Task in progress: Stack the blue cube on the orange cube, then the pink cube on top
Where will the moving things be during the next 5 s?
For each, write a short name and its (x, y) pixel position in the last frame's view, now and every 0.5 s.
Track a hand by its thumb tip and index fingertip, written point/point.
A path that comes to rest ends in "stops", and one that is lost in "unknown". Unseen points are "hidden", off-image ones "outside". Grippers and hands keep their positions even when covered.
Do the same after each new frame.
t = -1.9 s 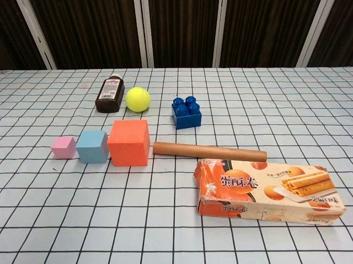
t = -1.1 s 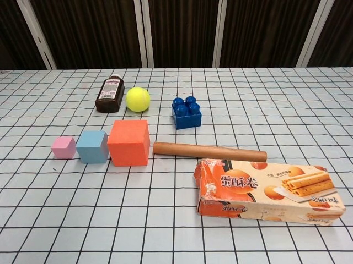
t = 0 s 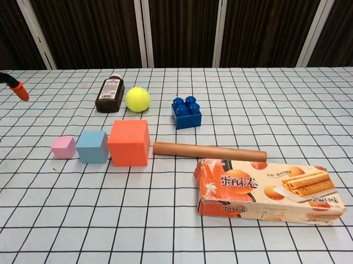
light blue cube: (93, 147) (93, 147) (93, 147) (93, 147) (93, 147) (93, 146) (90, 125) (103, 115) (122, 118) stops
robot hand with orange fingertips: (0, 141)/(26, 100) (51, 147)/(71, 114) (65, 154)/(83, 124) (77, 156)/(94, 128) (84, 156)/(99, 132) (87, 152)/(100, 131) (83, 131)/(97, 109) (96, 121)/(110, 99) (117, 124)/(130, 102) stops

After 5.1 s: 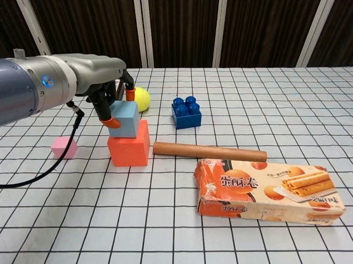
robot hand with orange fingertips: (119, 125)/(130, 104) (115, 127)/(127, 105) (117, 128)/(131, 104) (112, 121)/(133, 79) (102, 116)/(126, 70) (99, 122)/(121, 86) (114, 130)/(128, 105) (113, 129)/(128, 105) (112, 126)/(125, 103) (110, 127)/(122, 105) (110, 125)/(122, 103)

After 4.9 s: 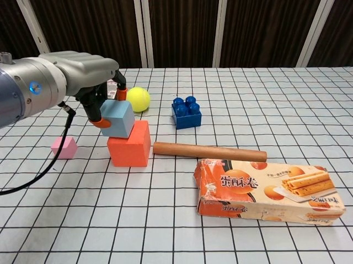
light blue cube: (116, 118) (120, 120) (120, 119) (123, 121) stops
robot hand with orange fingertips: (109, 124)/(121, 103) (114, 127)/(125, 104) (115, 125)/(124, 103) (118, 128)/(127, 105) (119, 128)/(134, 92) (108, 123)/(127, 78) (64, 112)/(88, 66) (24, 129)/(48, 92) (36, 145)/(53, 118) (46, 152)/(60, 132) (54, 152)/(67, 136)

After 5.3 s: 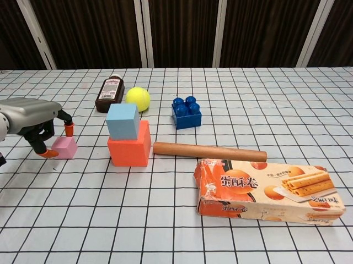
pink cube: (64, 147) (64, 148) (64, 146) (69, 128) (87, 91) (101, 86) (114, 96) (116, 95) (117, 97) (118, 99) (120, 101)
robot hand with orange fingertips: (57, 154)/(70, 138) (58, 153)/(69, 139) (59, 149)/(69, 136) (63, 131)/(73, 118) (82, 92)/(92, 79) (99, 86)/(107, 73) (113, 96)/(119, 83) (115, 95)/(120, 83) (116, 98)/(121, 85) (117, 100)/(123, 88) (119, 102)/(124, 89)

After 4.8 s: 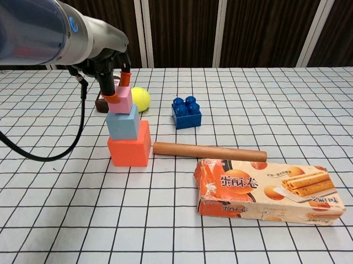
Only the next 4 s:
robot hand with orange fingertips: (119, 101)/(124, 88) (118, 103)/(124, 90) (117, 104)/(123, 90) (115, 104)/(123, 89) (109, 100)/(121, 82) (70, 74)/(87, 49) (25, 45)/(44, 12) outside outside

